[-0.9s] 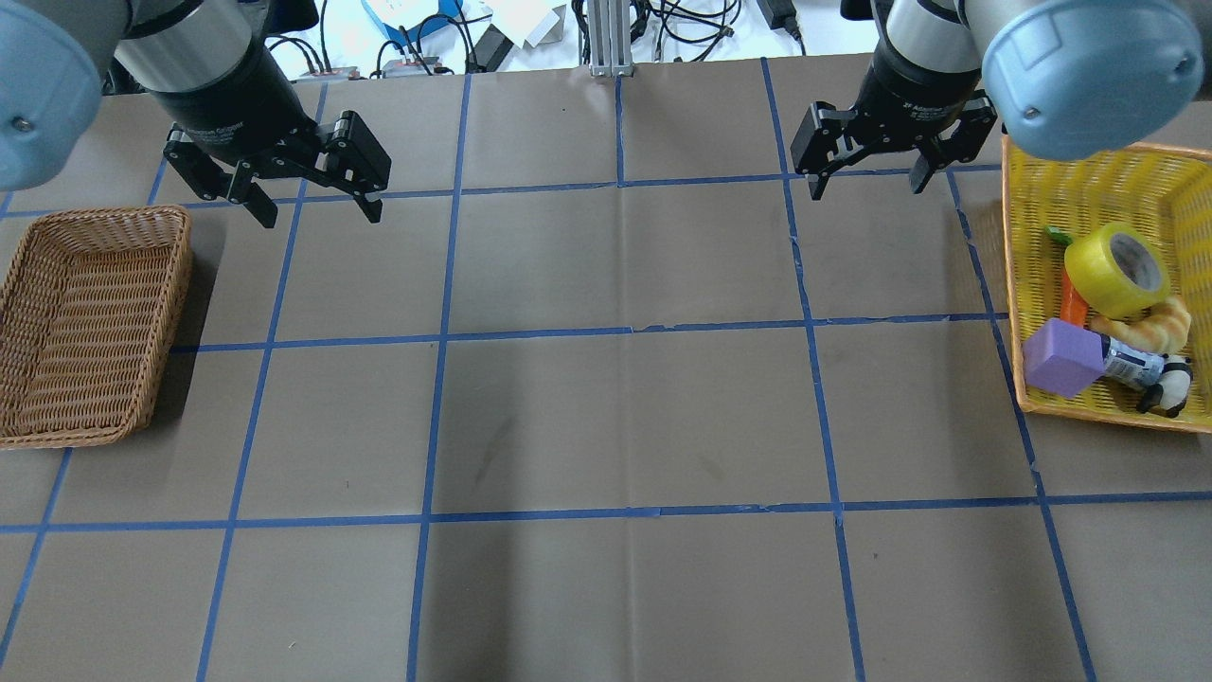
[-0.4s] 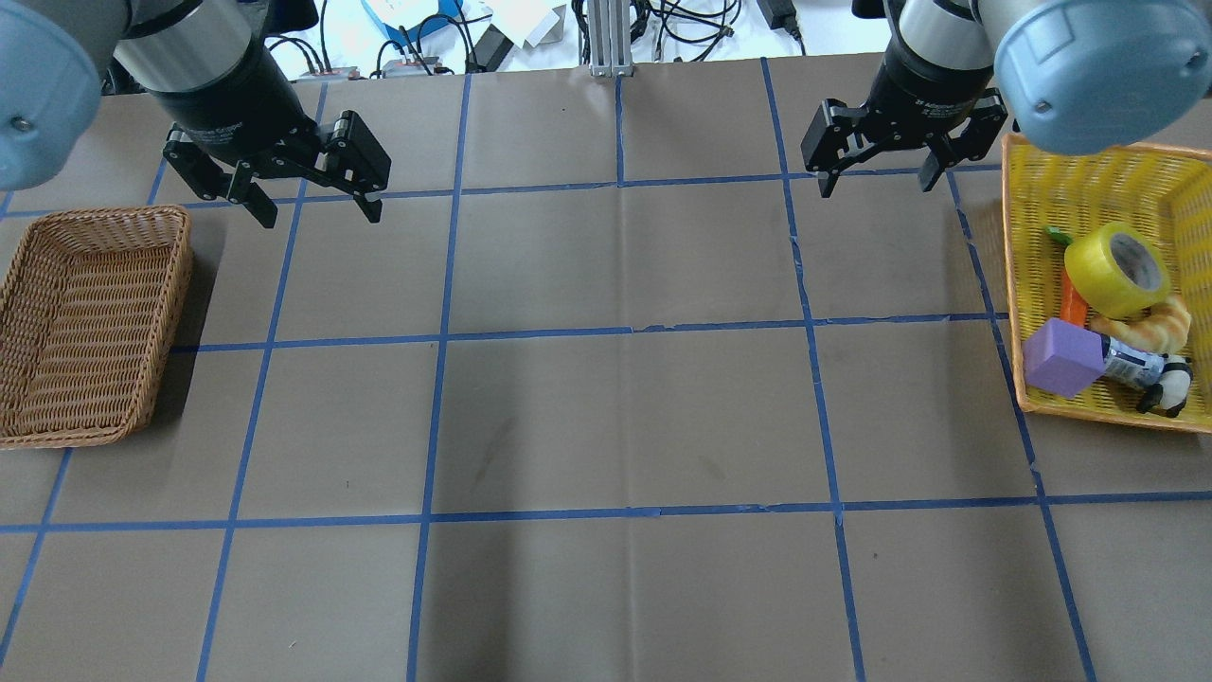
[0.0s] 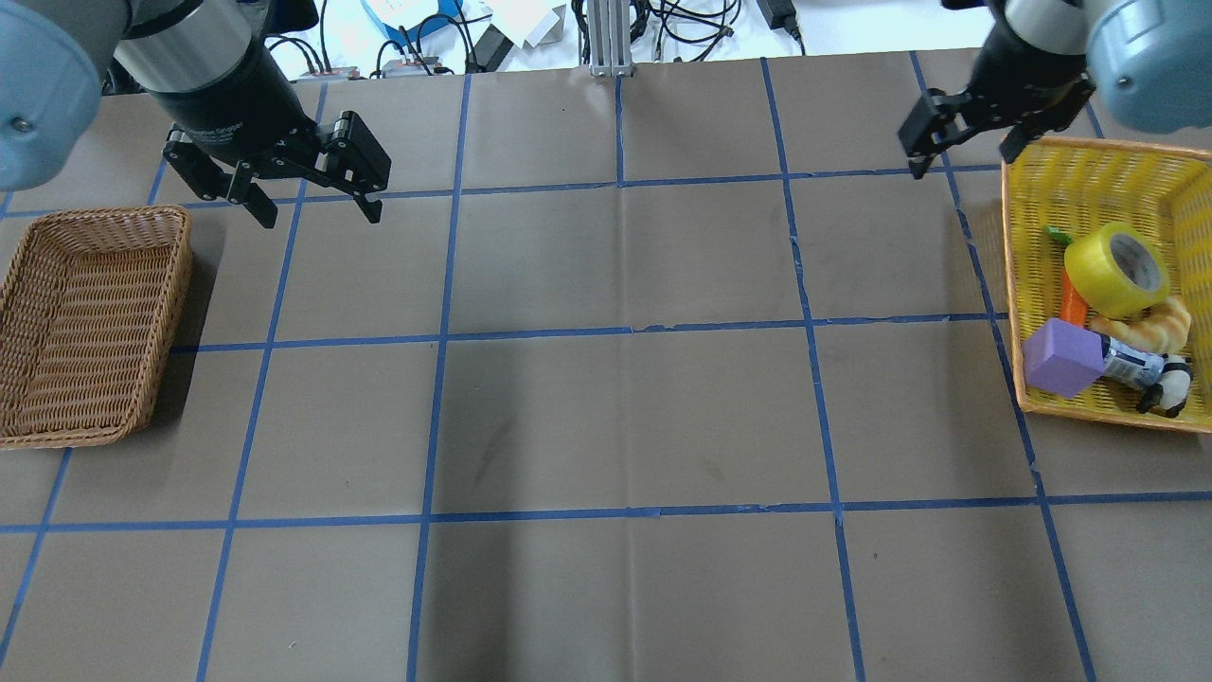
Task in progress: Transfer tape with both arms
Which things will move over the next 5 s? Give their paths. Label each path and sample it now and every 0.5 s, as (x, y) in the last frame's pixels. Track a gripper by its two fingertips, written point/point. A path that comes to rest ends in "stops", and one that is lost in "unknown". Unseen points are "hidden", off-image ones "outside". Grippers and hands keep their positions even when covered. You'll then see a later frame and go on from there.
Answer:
yellow tape roll: (1117, 269) (1117, 269) (1121, 272) (1125, 275) (1129, 278) (967, 269) (805, 260) (647, 351) (569, 390) stops
purple cube: (1062, 358) (1062, 358) (1054, 354) (1044, 348) (1034, 343) (1034, 343) (1034, 343) hidden (1034, 343) stops
small labelled bottle: (1129, 364) (1129, 364) (1119, 365) (1108, 367) (1096, 369) (1096, 369) (1096, 369) hidden hidden (1096, 369) (1096, 369)
toy panda: (1168, 386) (1168, 386) (1158, 391) (1146, 396) (1134, 402) (1134, 402) (1134, 402) hidden hidden (1134, 402) (1134, 402)
robot's left gripper: (279, 221)/(375, 216) (279, 221)/(375, 216) (280, 221)/(375, 216) (280, 221)/(375, 216) (279, 221)/(375, 216) (279, 221)/(374, 216) (278, 220)/(373, 215) (278, 220)/(374, 215) (277, 220)/(373, 215) (290, 225)/(384, 217) (373, 283)/(459, 277)
robot's right gripper: (916, 172)/(1001, 158) (1058, 197)/(1127, 188) (1076, 236)/(1136, 239) (1082, 274)/(1125, 280) (1103, 267)/(1117, 269) (1020, 195)/(1038, 196) (755, 248)/(775, 250) (574, 347)/(592, 350) (538, 311)/(580, 319) (717, 214)/(793, 206) (834, 215)/(909, 206)

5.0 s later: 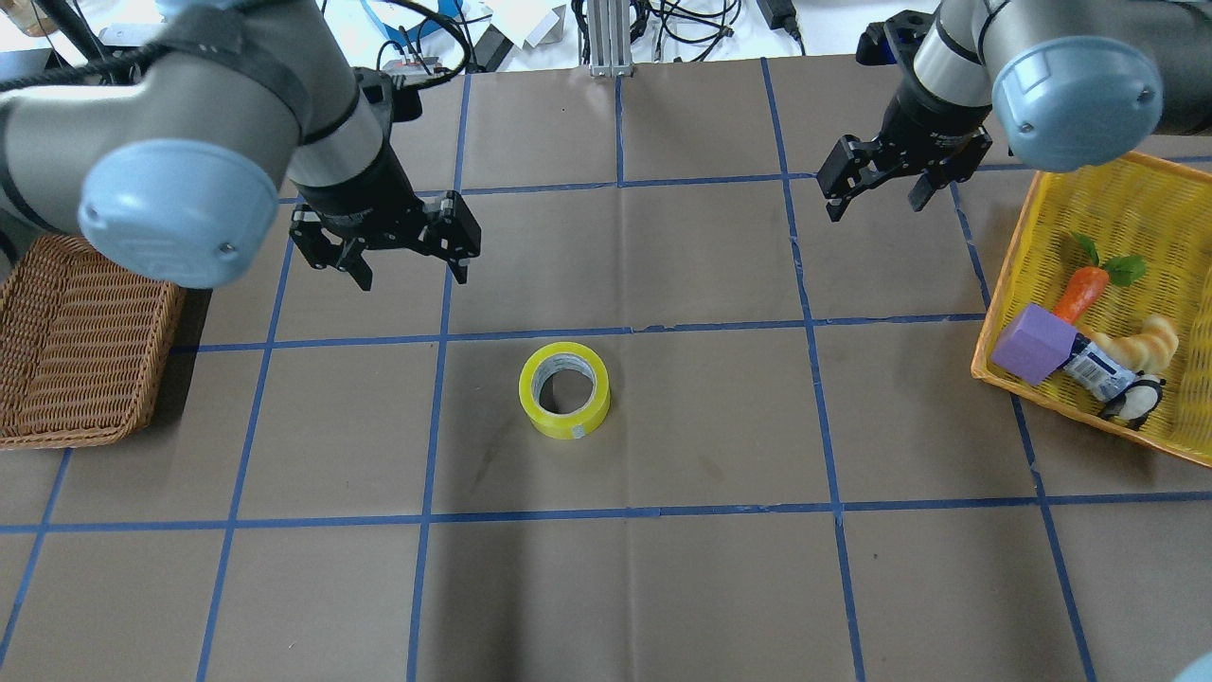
yellow tape roll: (564, 390) (564, 390) (564, 390) (567, 386) (518, 348) (303, 292) (93, 307) (73, 335) (77, 348) stops
robot's left gripper: (373, 283)/(459, 277) (444, 364)/(517, 361) (500, 391)/(568, 388) (519, 392)/(553, 392) (489, 355)/(505, 354) (266, 287)/(283, 288) (51, 297)/(67, 300) (26, 330)/(41, 332) outside/(48, 318) (64, 267)/(142, 269) (266, 243)/(354, 227)
robot's right gripper: (834, 215)/(909, 206) (839, 248)/(914, 238) (853, 199)/(934, 189) (855, 173)/(941, 161) (845, 172)/(933, 163) (836, 177)/(925, 170) (828, 197)/(920, 198) (834, 201)/(929, 205) (834, 209)/(930, 213) stops

